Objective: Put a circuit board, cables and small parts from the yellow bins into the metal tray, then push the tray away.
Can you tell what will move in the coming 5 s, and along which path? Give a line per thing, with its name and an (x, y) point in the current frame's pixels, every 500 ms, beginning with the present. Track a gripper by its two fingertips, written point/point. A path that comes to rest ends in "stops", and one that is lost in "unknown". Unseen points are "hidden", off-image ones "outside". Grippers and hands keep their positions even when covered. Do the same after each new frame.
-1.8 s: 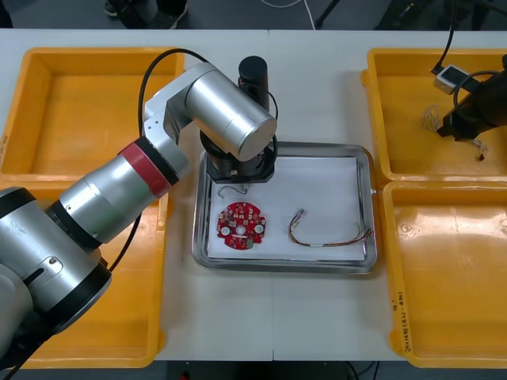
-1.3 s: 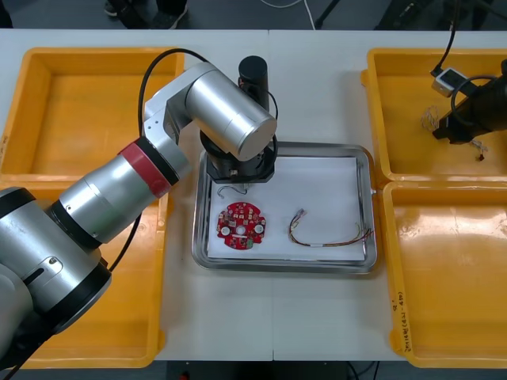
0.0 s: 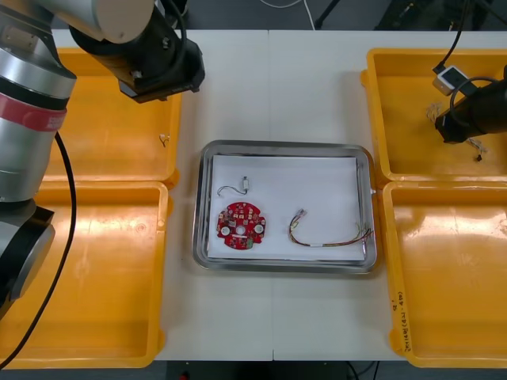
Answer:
grey-white twisted cable: (455, 132) (460, 123) (466, 114) (463, 101) (377, 116) (328, 150) (326, 166) (329, 180) (327, 184) stops
left gripper: (163, 100)/(196, 91) (143, 92)/(168, 88) (124, 84)/(140, 85) (110, 89)/(124, 93) (113, 114)/(128, 121) (117, 129)/(133, 138) (136, 136)/(150, 145) (147, 141)/(160, 148) (153, 144)/(164, 151) (158, 146)/(165, 151) (160, 146)/(164, 149)
right gripper: (440, 133)/(444, 130) (448, 121)/(452, 118) (455, 109)/(460, 106) (449, 93)/(454, 90) (362, 112)/(367, 109) (313, 151)/(318, 148) (314, 171)/(318, 168) (316, 187)/(319, 183) (314, 192)/(317, 188) (311, 196)/(317, 186) (321, 197)/(330, 181)

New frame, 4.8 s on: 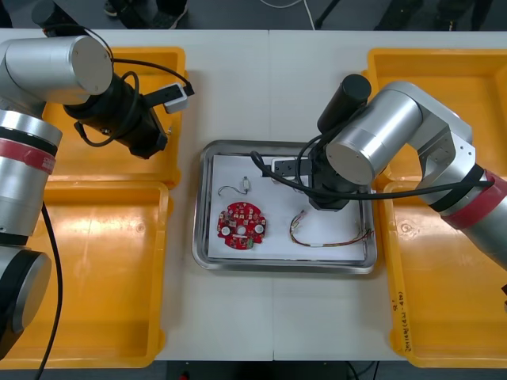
small silver motor with wire: (167, 135) (167, 135) (162, 135) (137, 135) (109, 132) (106, 141) stops
left gripper: (160, 146)/(164, 149) (160, 146)/(164, 149) (148, 137)/(152, 140) (121, 128)/(125, 131) (97, 122)/(101, 125) (89, 124)/(103, 134) (92, 126)/(106, 134) (101, 128)/(117, 133) (104, 129)/(120, 131) (103, 131)/(119, 132) (105, 134)/(122, 135)
right gripper: (310, 199)/(318, 183) (337, 194)/(346, 177) (346, 167)/(360, 154) (400, 150)/(415, 137) (472, 139)/(486, 127) outside outside outside (503, 193)/(505, 182) stops

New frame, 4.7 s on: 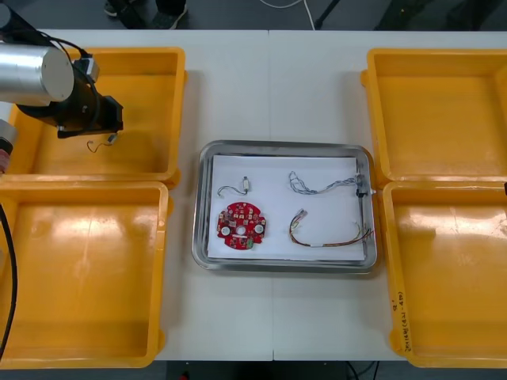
small silver motor with wire: (106, 141) (106, 141) (109, 142) (103, 124) (100, 106) (134, 110) (192, 132) (238, 158) (253, 172) (255, 181) (257, 187)
left gripper: (103, 131)/(119, 132) (107, 137)/(123, 137) (112, 139)/(123, 139) (107, 120)/(115, 120) (103, 102)/(111, 102) (137, 106)/(145, 105) (194, 128)/(203, 128) (238, 153)/(247, 153) (253, 166)/(261, 167) (255, 175)/(262, 175) (254, 181)/(266, 182)

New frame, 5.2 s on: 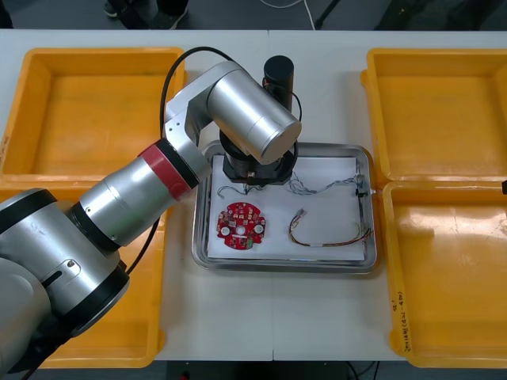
left gripper: (250, 180)/(271, 183) (244, 172)/(267, 174) (212, 138)/(240, 138) (156, 119)/(187, 116) (103, 138)/(135, 136) (82, 173)/(113, 174) (70, 203)/(96, 207) (66, 210)/(91, 213) (63, 215)/(88, 217) stops
right gripper: (503, 192)/(505, 181) (503, 192)/(505, 181) (503, 192)/(505, 181) (502, 191)/(505, 179) (494, 187)/(505, 169) (441, 186)/(453, 164) (383, 192)/(391, 169) (341, 220)/(347, 197) (310, 251)/(313, 225) (301, 263)/(303, 238) (294, 273)/(295, 249)

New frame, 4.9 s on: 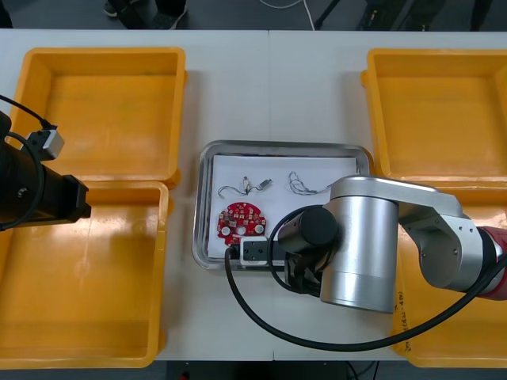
small silver motor with wire: (239, 187) (239, 187) (239, 187) (237, 189) (232, 189) (229, 180) (232, 164) (234, 141) (232, 121) (231, 102) (229, 84)
small silver motor with wire: (258, 185) (258, 185) (258, 185) (256, 187) (252, 186) (249, 177) (252, 162) (253, 139) (252, 120) (249, 103) (247, 85)
grey-white twisted cable: (326, 185) (326, 185) (326, 185) (324, 185) (319, 181) (315, 172) (316, 158) (316, 137) (313, 120) (309, 105) (306, 89)
metal tray lined with white paper: (284, 207) (284, 207) (284, 207) (283, 208) (281, 205) (278, 195) (279, 179) (279, 156) (276, 137) (273, 118) (270, 100)
round red circuit board: (241, 226) (241, 226) (241, 226) (240, 228) (237, 227) (234, 218) (236, 200) (237, 176) (234, 155) (231, 135) (228, 115)
red, yellow and black cable: hidden (325, 234) (325, 234) (324, 235) (321, 231) (318, 221) (318, 205) (317, 182) hidden hidden hidden
right gripper: (295, 272)/(295, 248) (292, 277)/(293, 254) (289, 280)/(290, 259) (288, 278)/(289, 264) (286, 271)/(286, 265) (283, 261)/(283, 255) (281, 243)/(281, 237) (277, 216)/(278, 210) (273, 194)/(274, 188) (268, 173)/(269, 167) (264, 153)/(265, 147)

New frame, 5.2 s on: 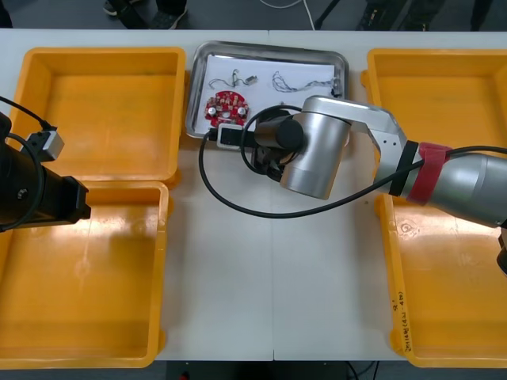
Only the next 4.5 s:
small silver motor with wire: (229, 79) (228, 72) (228, 65) (229, 61) stops
small silver motor with wire: (246, 80) (245, 73) (244, 66) (246, 62) stops
grey-white twisted cable: (305, 84) (304, 76) (303, 68) (304, 63) stops
metal tray lined with white paper: (269, 95) (268, 87) (267, 80) (268, 74) stops
round red circuit board: (227, 110) (227, 103) (227, 97) (229, 92) stops
right gripper: (263, 146)/(264, 140) (264, 138)/(264, 132) (264, 129)/(265, 123) (266, 123)/(266, 118) (266, 125)/(267, 115) (268, 134)/(271, 114) (279, 147)/(285, 126) (289, 161)/(298, 139) (348, 169)/(359, 147) (423, 163)/(438, 136)

